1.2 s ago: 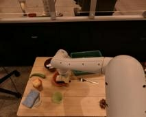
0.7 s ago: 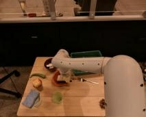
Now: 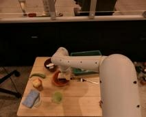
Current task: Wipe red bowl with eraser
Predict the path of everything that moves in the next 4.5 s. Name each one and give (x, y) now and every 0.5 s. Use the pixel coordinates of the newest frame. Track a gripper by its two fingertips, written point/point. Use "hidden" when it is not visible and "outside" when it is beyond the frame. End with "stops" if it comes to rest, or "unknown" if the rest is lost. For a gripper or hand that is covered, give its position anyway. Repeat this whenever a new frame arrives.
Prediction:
black eraser: (62, 79) (60, 80) (61, 81) (62, 81) (60, 80) (58, 80) (60, 81) (63, 81) (63, 80) (60, 80)
robot's right gripper: (68, 76)/(69, 76) (64, 76)/(64, 76) (67, 78)/(67, 77) (70, 77)/(70, 77) (69, 75)/(69, 74) (64, 76)/(64, 75) (65, 78)/(65, 77) (69, 78)/(69, 77) (70, 76)/(70, 75) (65, 75)/(65, 74)

